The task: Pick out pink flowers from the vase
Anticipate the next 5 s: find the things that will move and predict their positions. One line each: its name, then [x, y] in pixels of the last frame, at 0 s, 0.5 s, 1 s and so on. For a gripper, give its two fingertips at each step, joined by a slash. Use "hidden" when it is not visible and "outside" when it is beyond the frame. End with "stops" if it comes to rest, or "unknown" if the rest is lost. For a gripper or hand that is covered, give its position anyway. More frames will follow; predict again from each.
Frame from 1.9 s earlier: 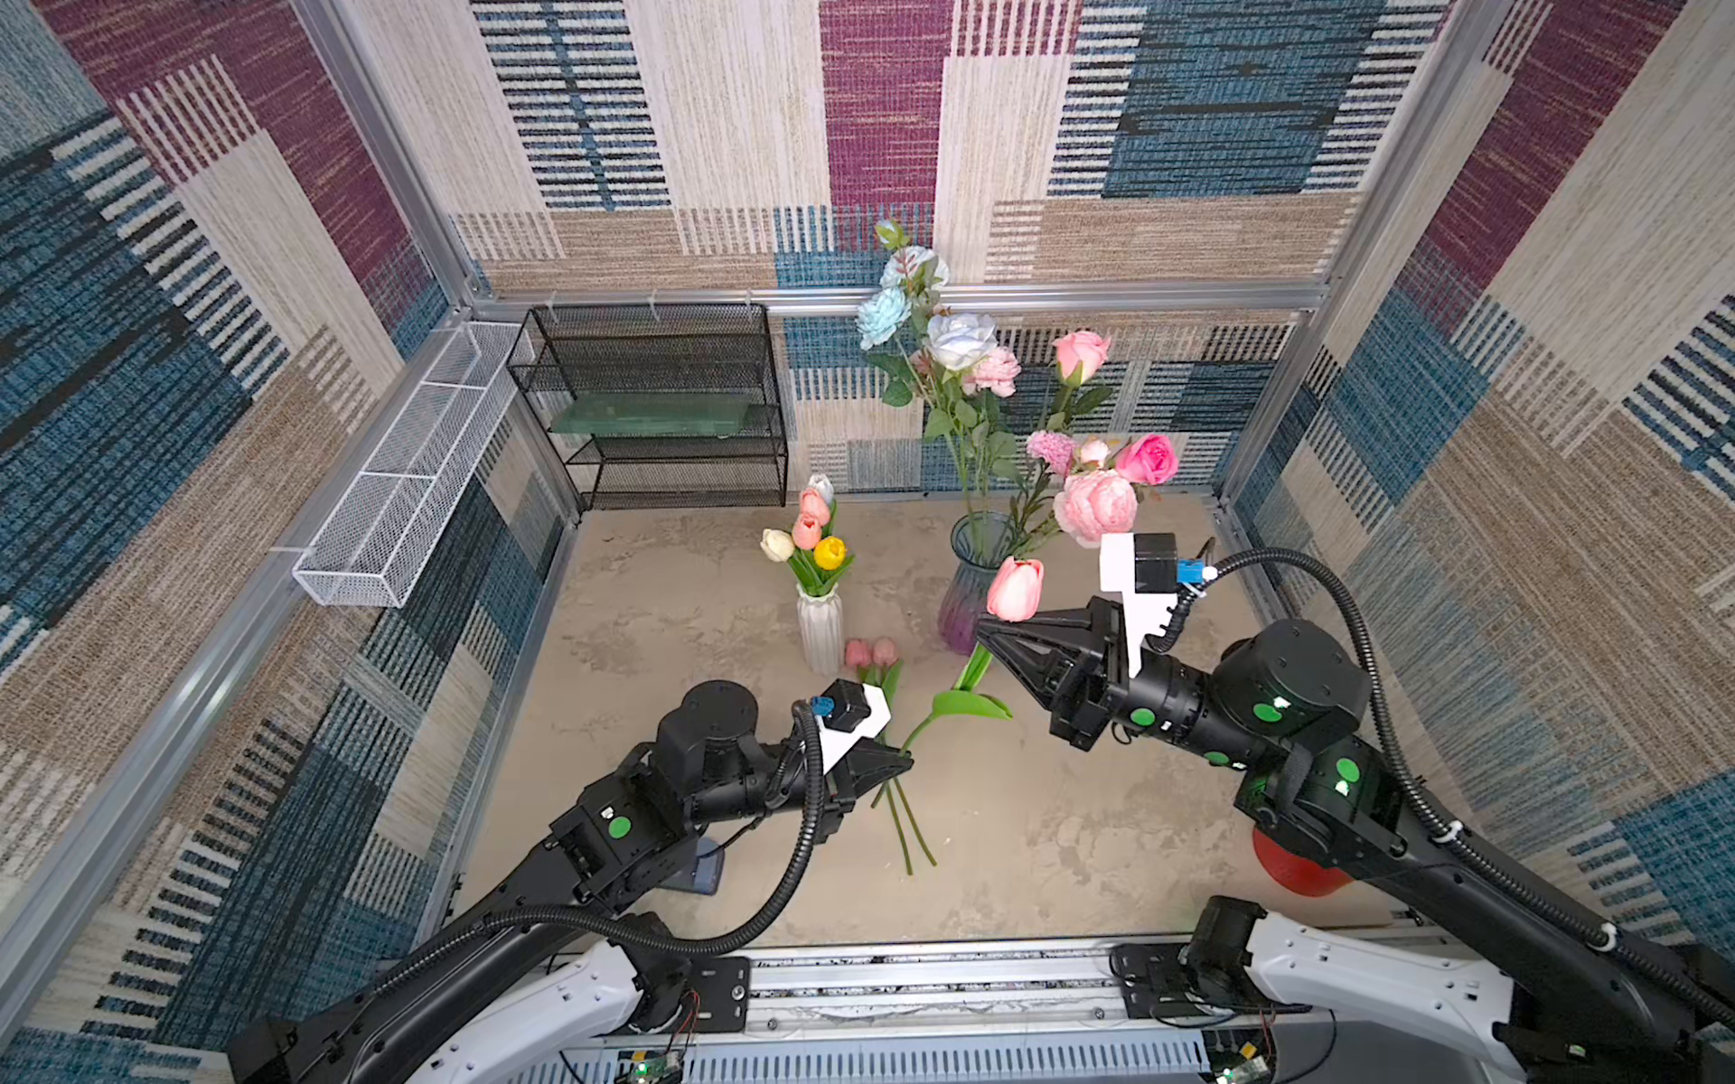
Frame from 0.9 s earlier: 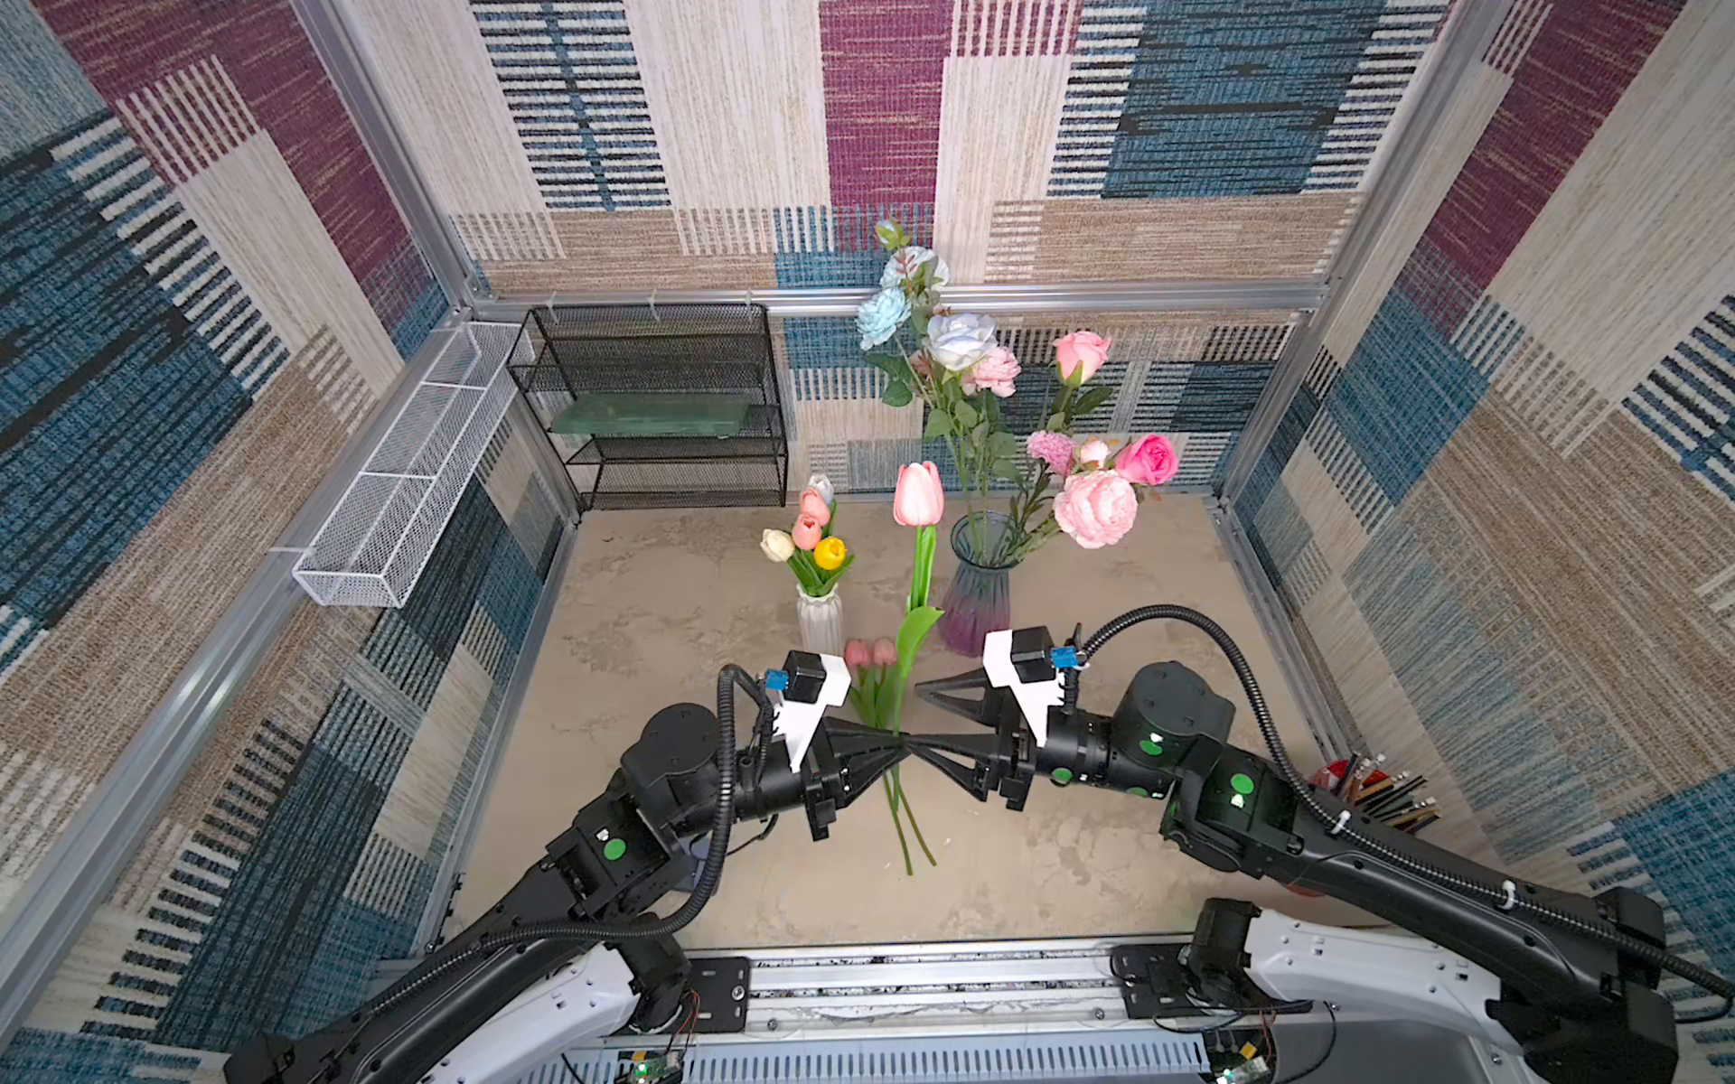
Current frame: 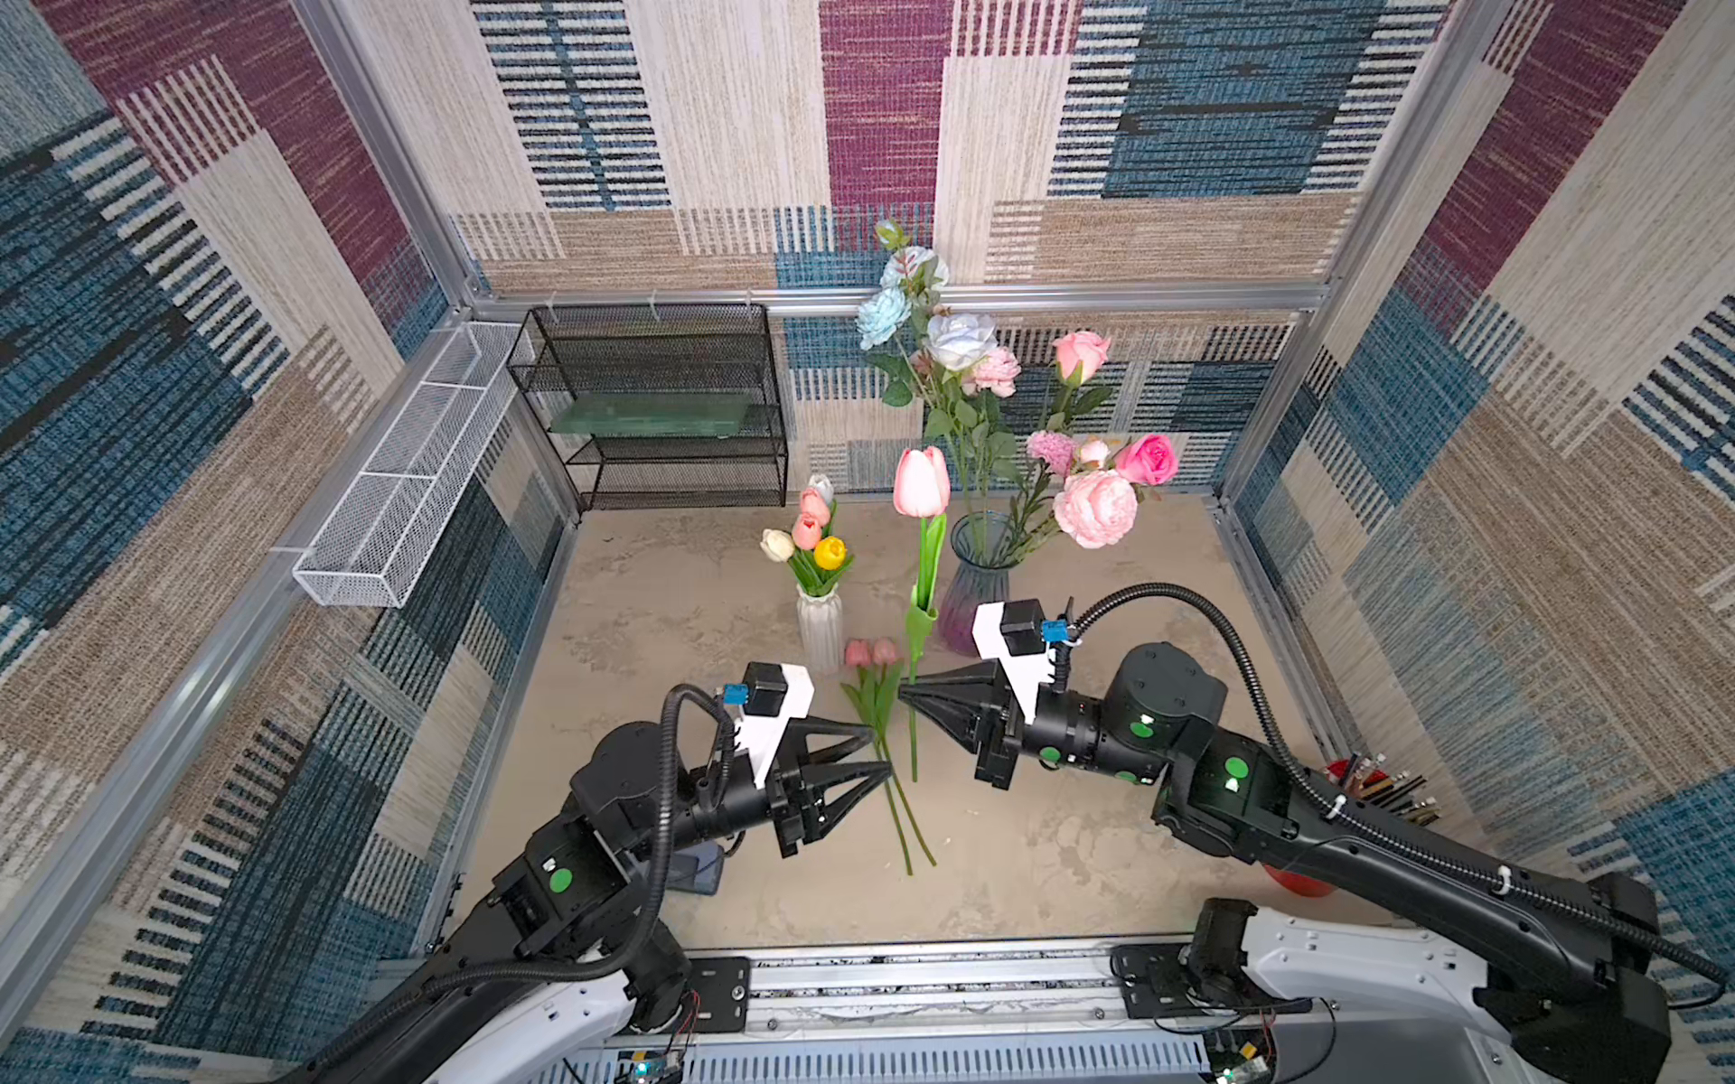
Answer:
pink tulip: [919, 602] [932, 680] [926, 690] [903, 709] [898, 717] [904, 723] stops
robot's left gripper: [873, 733]/[888, 766] [785, 748]/[810, 777] [777, 759]/[802, 787] [776, 760]/[802, 788] [775, 760]/[800, 789] [773, 760]/[799, 789] [772, 759]/[798, 788] [758, 745]/[787, 774] [775, 723]/[809, 743] [768, 713]/[802, 733] [760, 733]/[792, 758]
robot's right gripper: [900, 689]/[900, 686] [943, 740]/[945, 739] [934, 746]/[936, 745] [904, 751]/[908, 750] [907, 759]/[909, 759] [919, 767]/[922, 767] [898, 765]/[913, 761] [899, 669]/[913, 660] [845, 623]/[852, 613] [863, 543]/[870, 533] [823, 545]/[833, 527]

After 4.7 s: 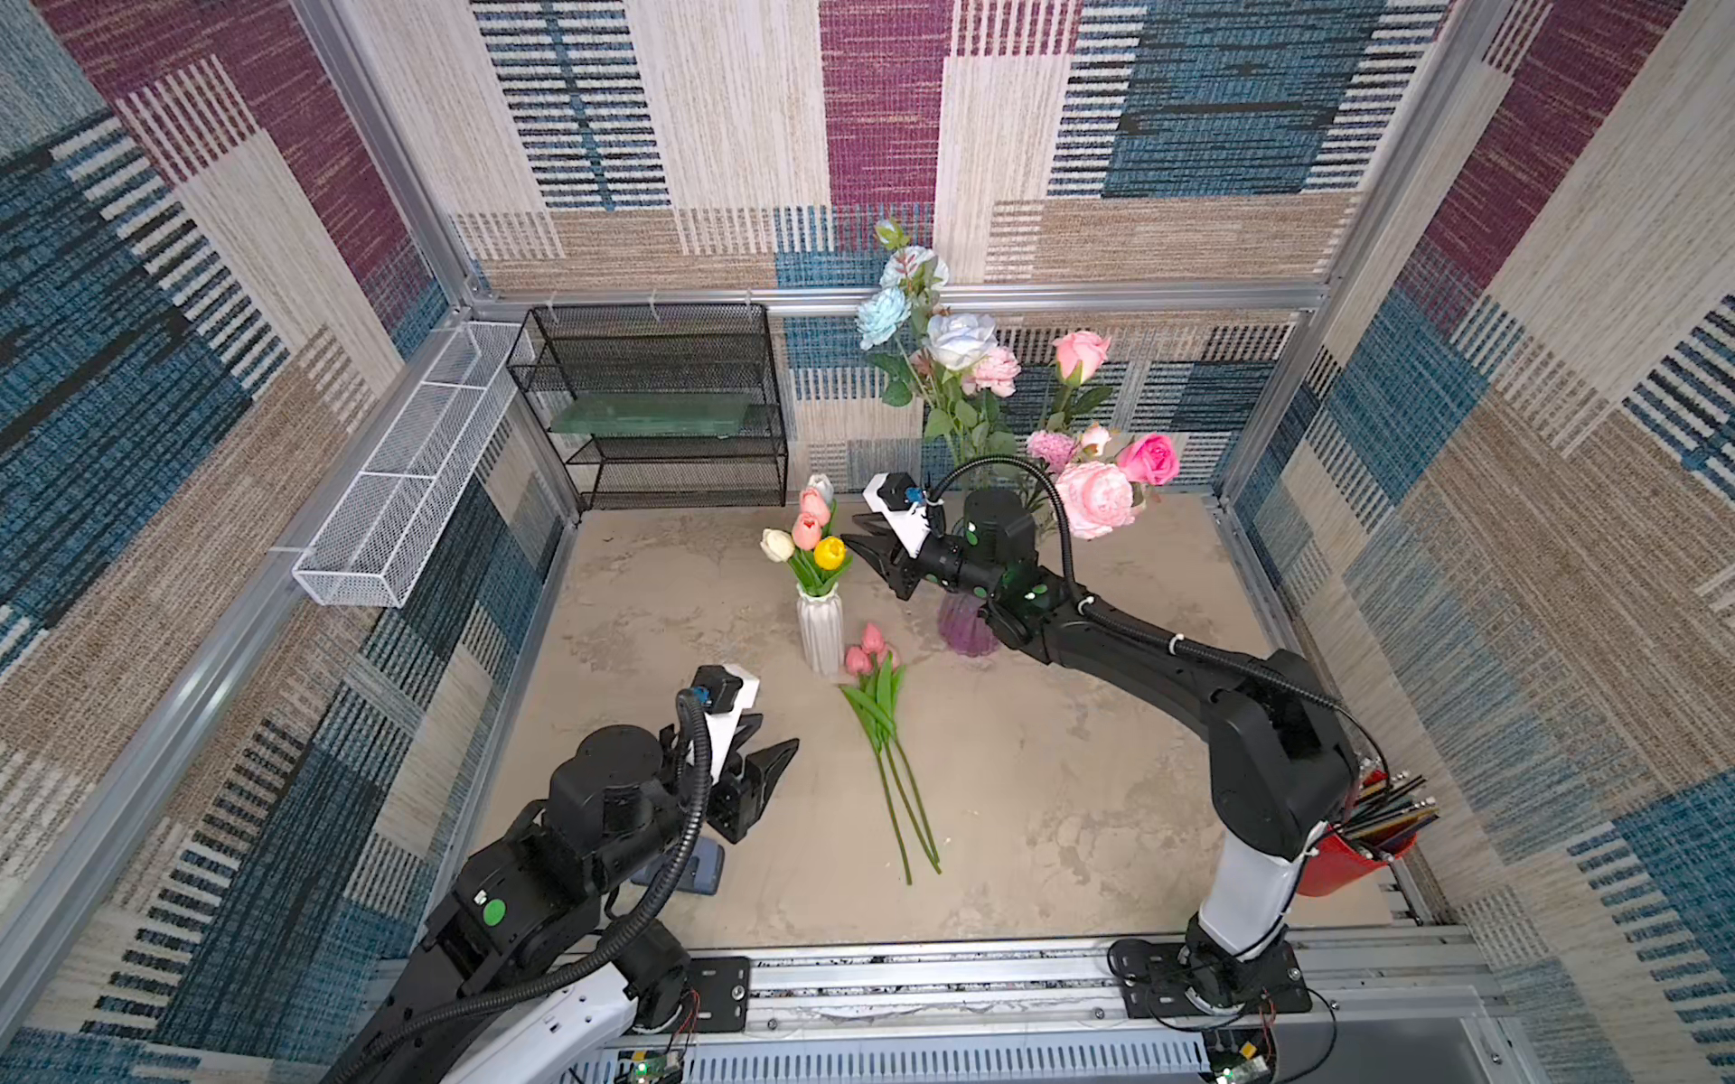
robot's right gripper: [843, 537]/[854, 521] [810, 553]/[821, 531] [813, 542]/[817, 536] [815, 529]/[817, 527] [814, 520]/[817, 516] [814, 517]/[818, 512] [810, 508]/[813, 503] [844, 536]/[848, 531] [846, 521]/[850, 517] [827, 538]/[838, 526] [821, 523]/[831, 514]

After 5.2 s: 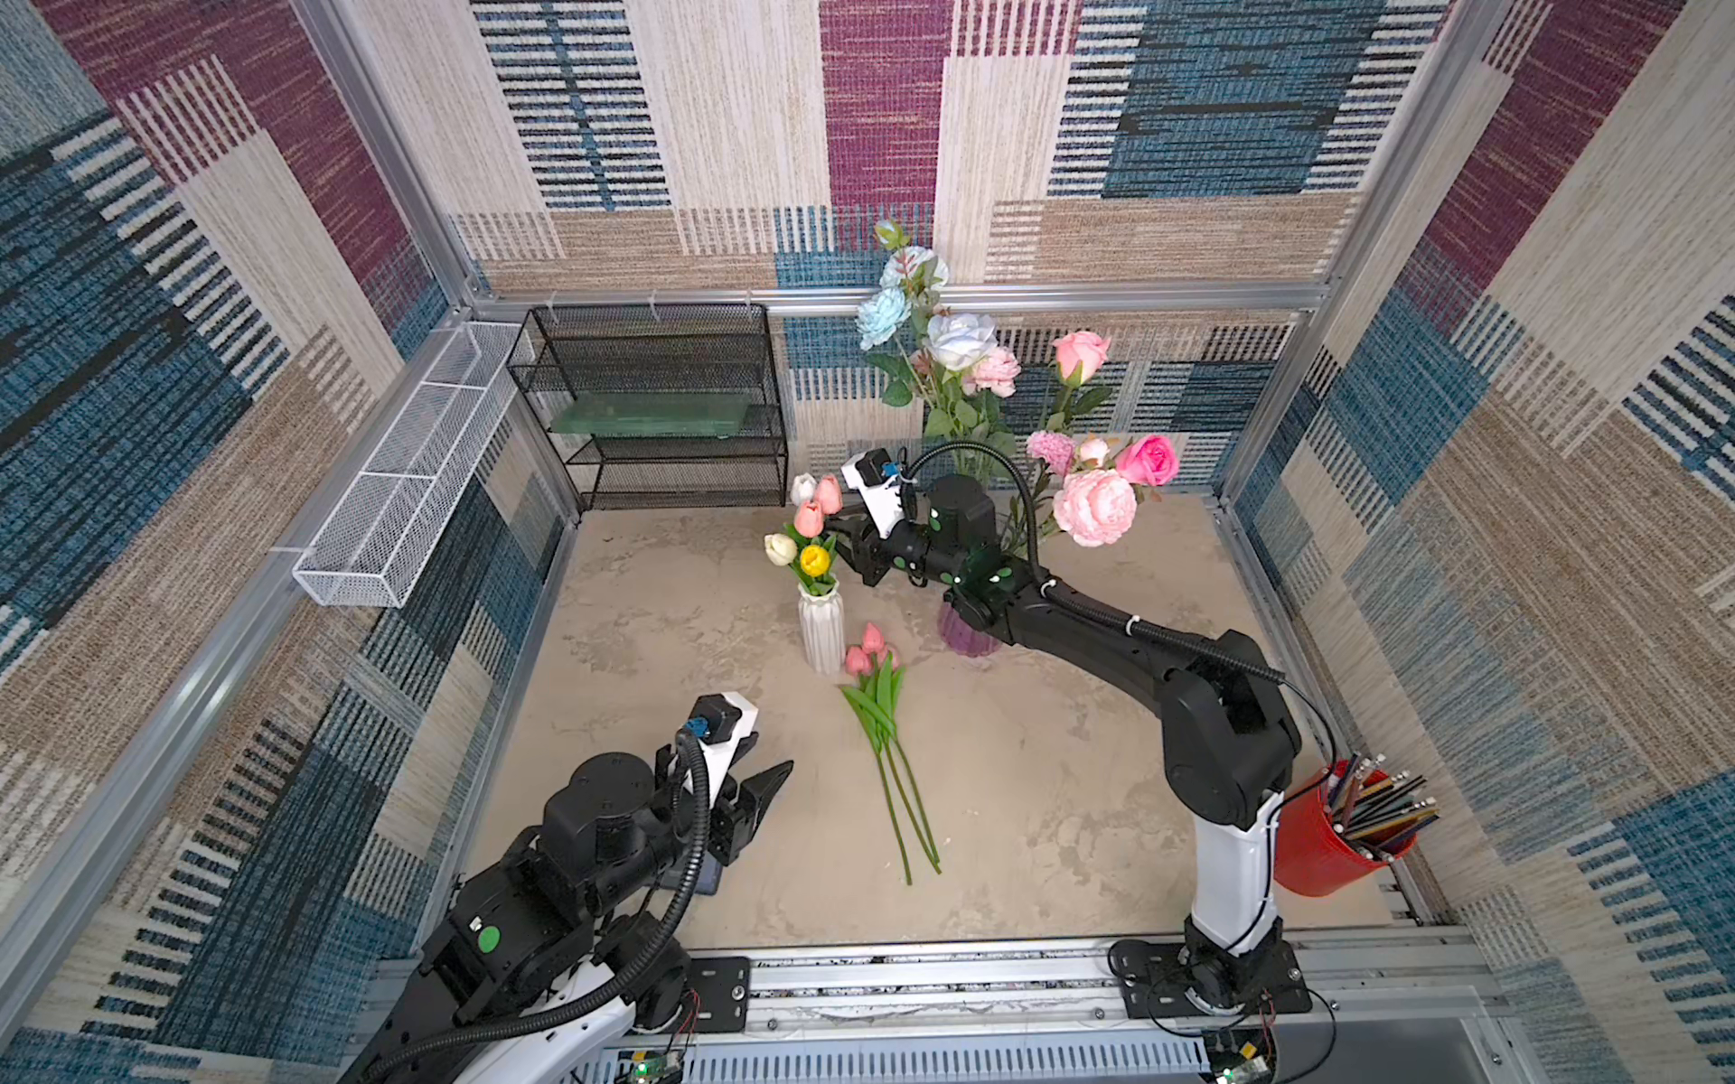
pale pink tulip: [824, 558] [827, 556] [829, 509] [847, 439] [902, 444] [946, 630] [959, 697] [950, 704] [905, 648] [867, 604] [865, 602]
robot's left gripper: [759, 738]/[791, 765] [758, 738]/[790, 765] [757, 739]/[789, 766] [755, 729]/[788, 757] [779, 706]/[814, 743] [836, 722]/[863, 766] [891, 748]/[904, 796] [894, 769]/[895, 773] [894, 762]/[895, 764] [894, 728]/[895, 729] [894, 730]/[896, 731]
robot's right gripper: [816, 527]/[827, 516] [823, 517]/[825, 516] [821, 468]/[823, 467] [845, 391]/[847, 388] [909, 397]/[912, 393] [980, 596]/[981, 592] [986, 659]/[987, 654] [971, 665]/[971, 660] [999, 694]/[1008, 630] [918, 712]/[932, 669] [873, 694]/[890, 659]

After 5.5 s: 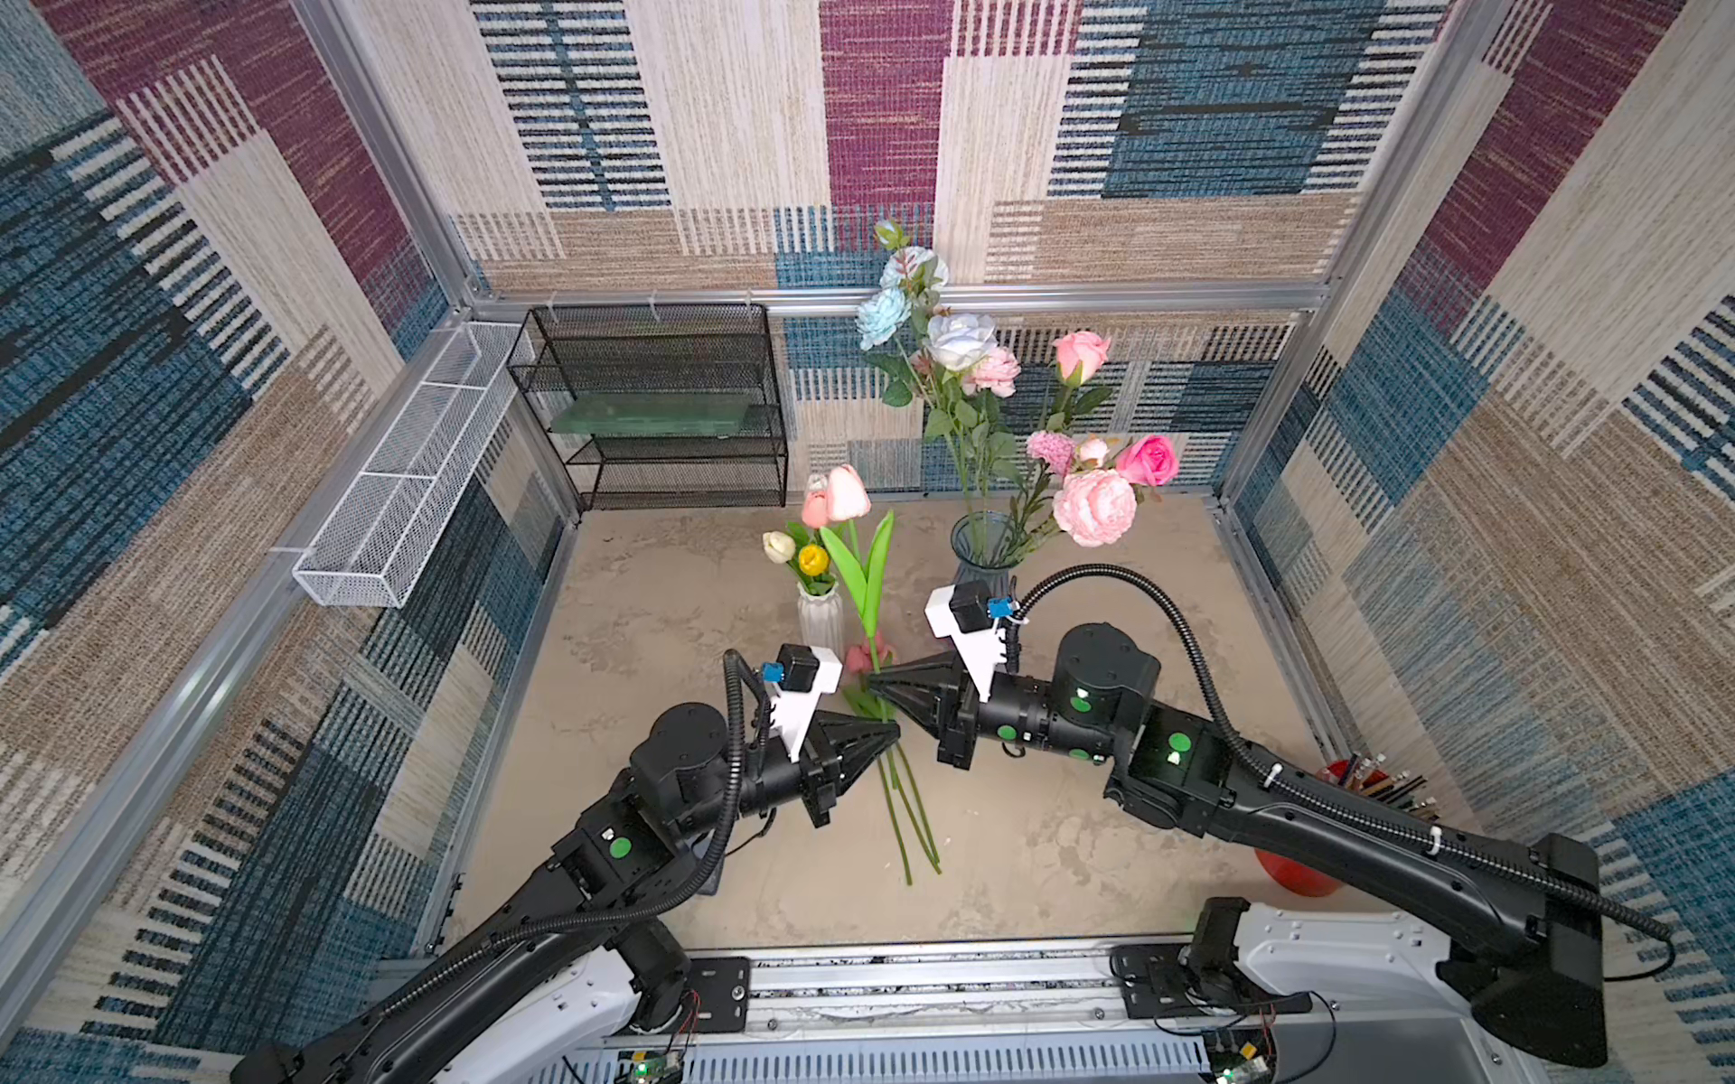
pale pink tulip: [865, 604] [909, 668] [957, 715] [926, 719] [915, 729] stops
robot's left gripper: [896, 729]/[897, 731] [834, 727]/[855, 752] [783, 764]/[807, 791] [780, 770]/[804, 798] [779, 770]/[803, 799] [778, 771]/[802, 800] [760, 762]/[786, 790] stops
robot's right gripper: [870, 679]/[871, 677] [915, 692]/[916, 690] [960, 755]/[962, 754] [931, 742]/[932, 741] [914, 758]/[921, 757] [909, 749]/[926, 744] [891, 640]/[902, 632] [837, 530]/[844, 523] [813, 547]/[826, 535] [810, 539]/[815, 534] [819, 511]/[821, 509]

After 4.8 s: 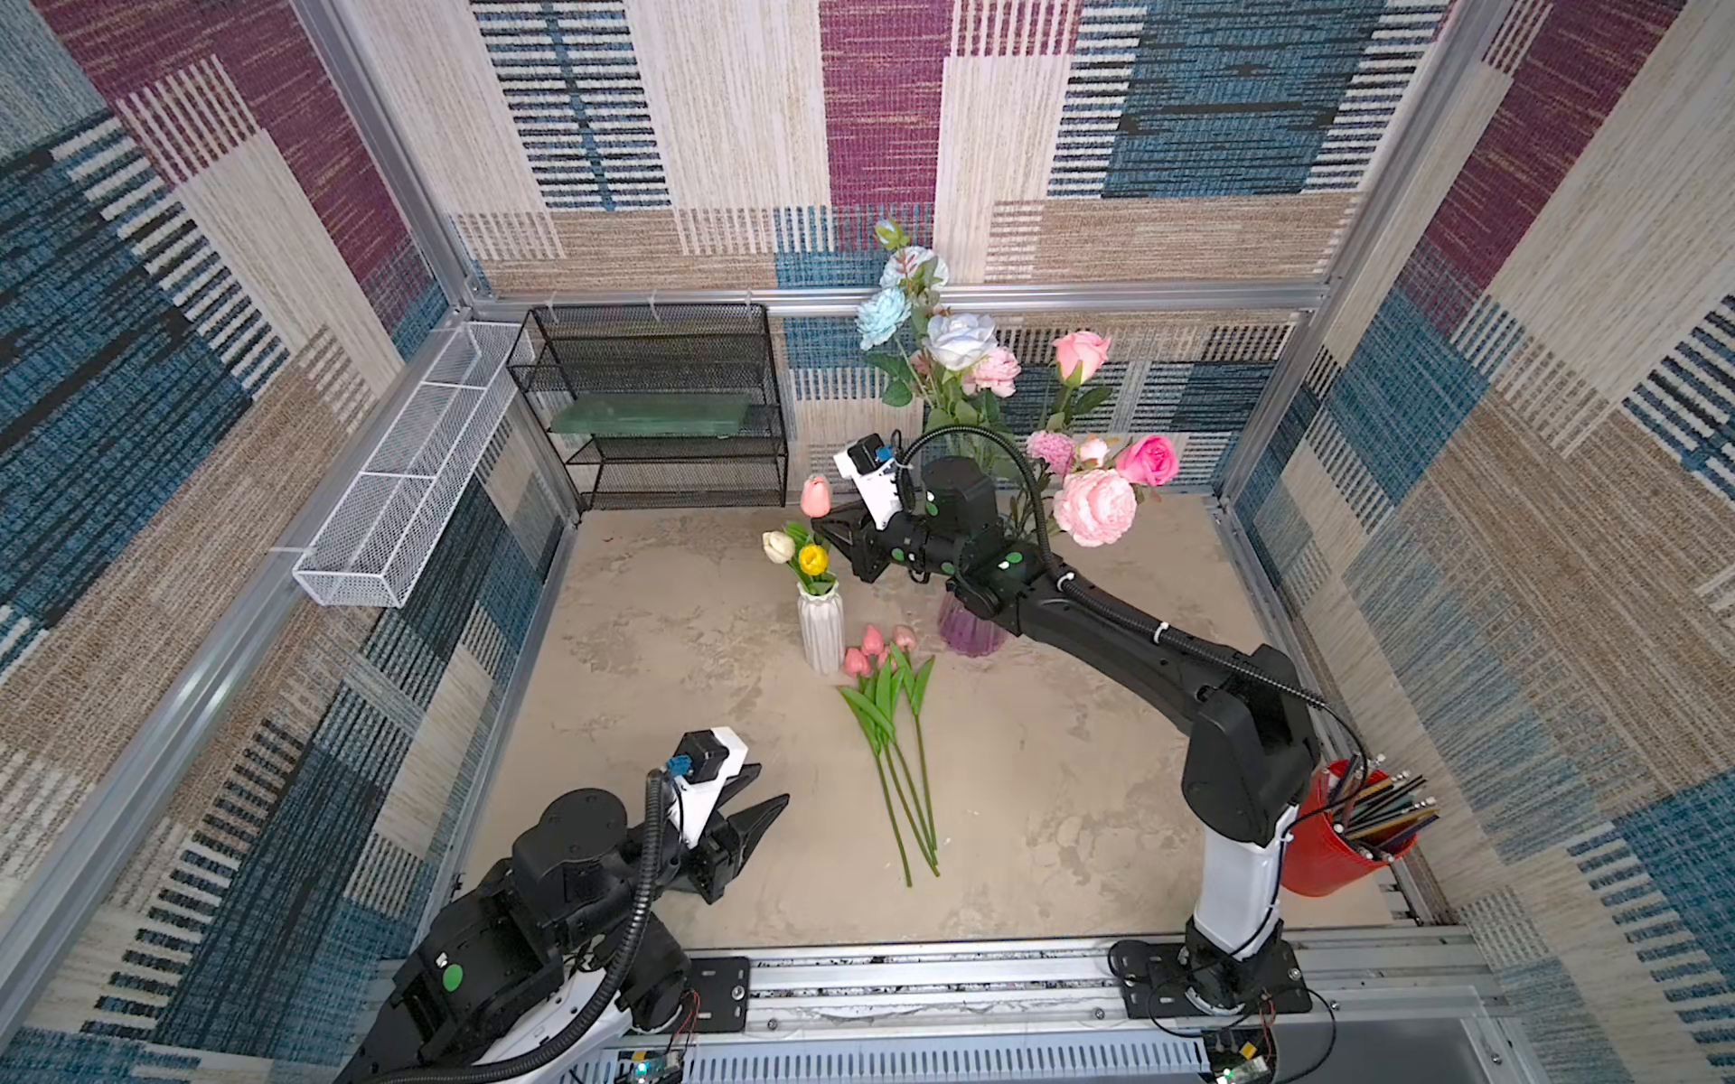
peach-pink tulip: [816, 561] [819, 542] [816, 507] [834, 451] [885, 439] [911, 558] [913, 592] [908, 624] [878, 629] [833, 615] [823, 612]
robot's left gripper: [761, 770]/[787, 798] [761, 770]/[786, 798] [761, 770]/[786, 798] [758, 766]/[784, 793] [769, 725]/[802, 760] [825, 676]/[864, 719] [872, 676]/[891, 697] [885, 698]/[887, 701] [869, 730]/[871, 732] stops
robot's right gripper: [814, 522]/[819, 518] [823, 501]/[825, 499] [818, 461]/[819, 459] [843, 387]/[845, 385] [913, 377]/[915, 375] [945, 495]/[946, 493] [951, 540]/[952, 537] [949, 558]/[959, 539] [909, 666]/[920, 630] [850, 697]/[864, 670] [840, 704]/[851, 688]

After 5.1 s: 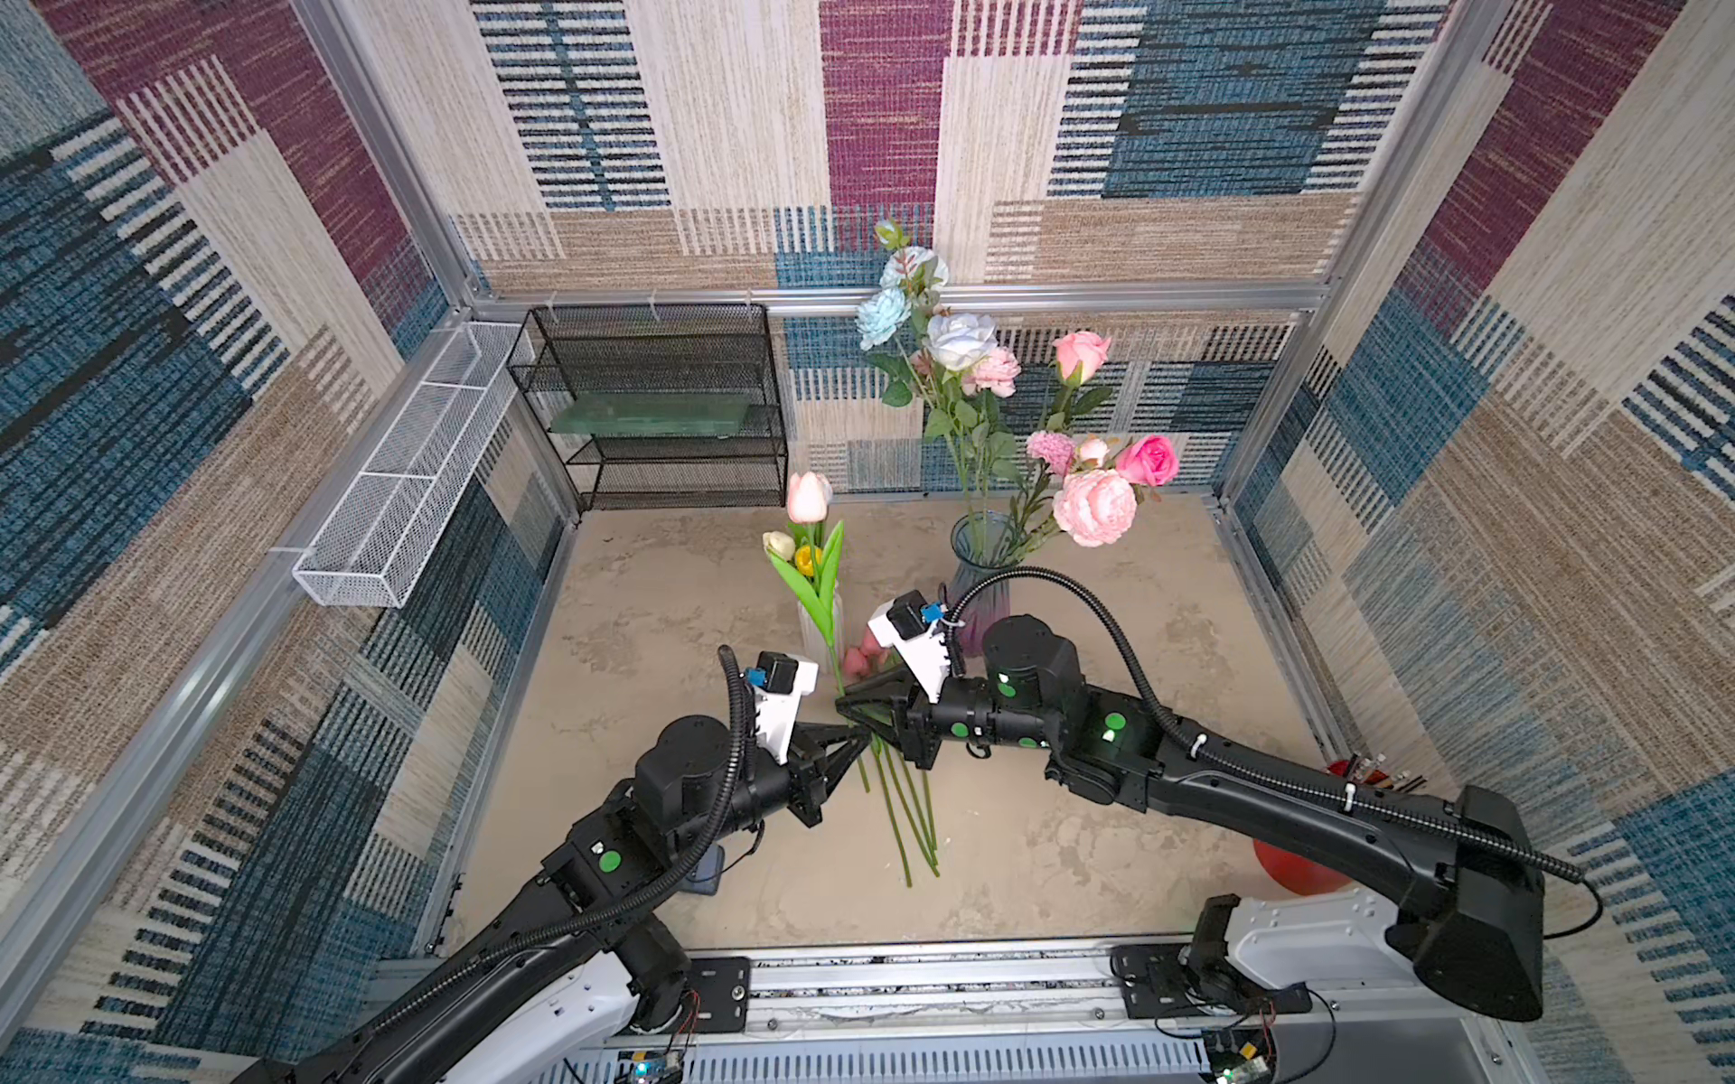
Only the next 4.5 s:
peach-pink tulip: [821, 612] [866, 605] [911, 651] [933, 701] [931, 717] [927, 728] stops
robot's left gripper: [867, 733]/[868, 734] [861, 728]/[877, 740] [809, 741]/[831, 767] [793, 764]/[815, 791] [789, 764]/[811, 793] [786, 764]/[809, 794] [786, 764]/[809, 793] [800, 750]/[824, 777] [915, 634]/[939, 663] [1035, 539]/[1054, 575]
robot's right gripper: [839, 703]/[845, 694] [854, 683]/[855, 681] [932, 726]/[933, 725] [943, 764]/[945, 763] [932, 768]/[935, 768] [924, 783]/[931, 782] [915, 762]/[930, 760] [970, 694]/[978, 689] [1045, 644]/[1052, 641] [1079, 633]/[1087, 629]

